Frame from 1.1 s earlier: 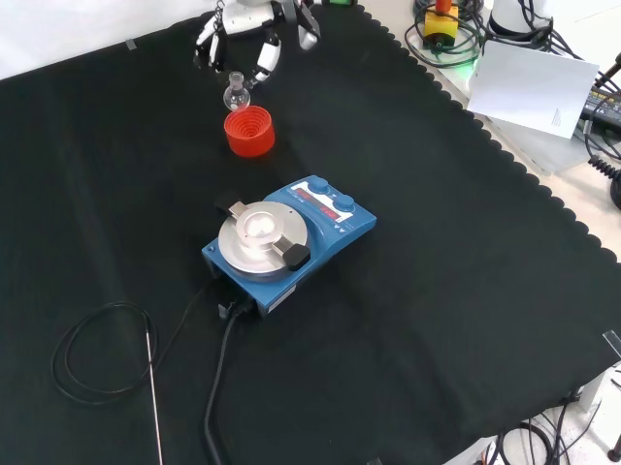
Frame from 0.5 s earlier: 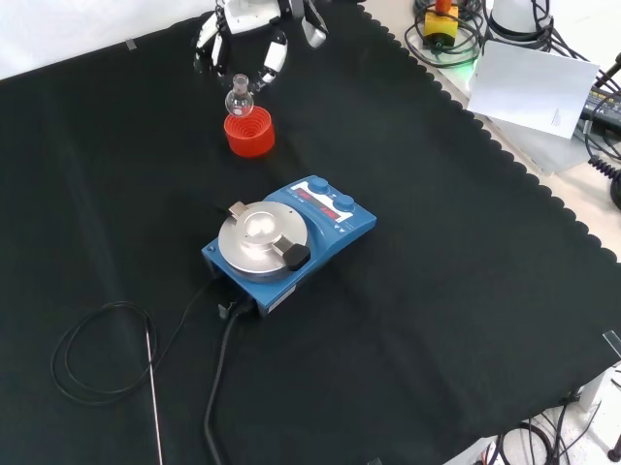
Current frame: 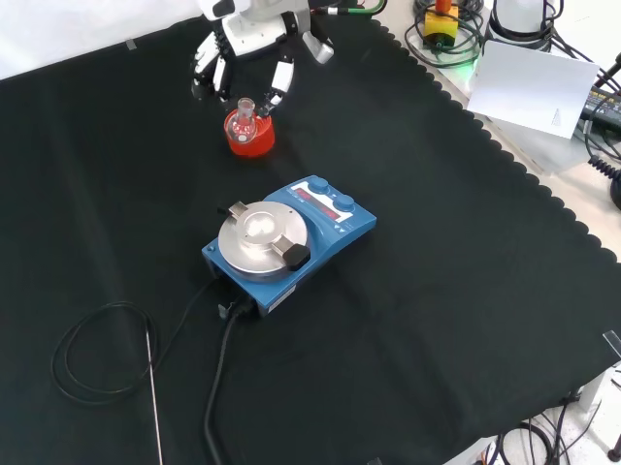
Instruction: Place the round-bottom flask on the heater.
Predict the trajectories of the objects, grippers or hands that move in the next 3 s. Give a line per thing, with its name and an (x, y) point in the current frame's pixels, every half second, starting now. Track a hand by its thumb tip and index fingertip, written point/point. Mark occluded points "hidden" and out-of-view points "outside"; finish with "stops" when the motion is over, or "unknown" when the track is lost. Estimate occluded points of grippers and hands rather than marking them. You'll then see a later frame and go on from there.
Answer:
clear glass round-bottom flask: (243, 123) (230, 145) (241, 169) (252, 193) (258, 209) (259, 214) (260, 218)
white five-fingered robot hand: (261, 113)/(228, 107) (249, 134)/(213, 129) (260, 158)/(220, 155) (270, 181)/(227, 180) (276, 197)/(231, 197) (276, 202)/(232, 203) (278, 205)/(234, 207)

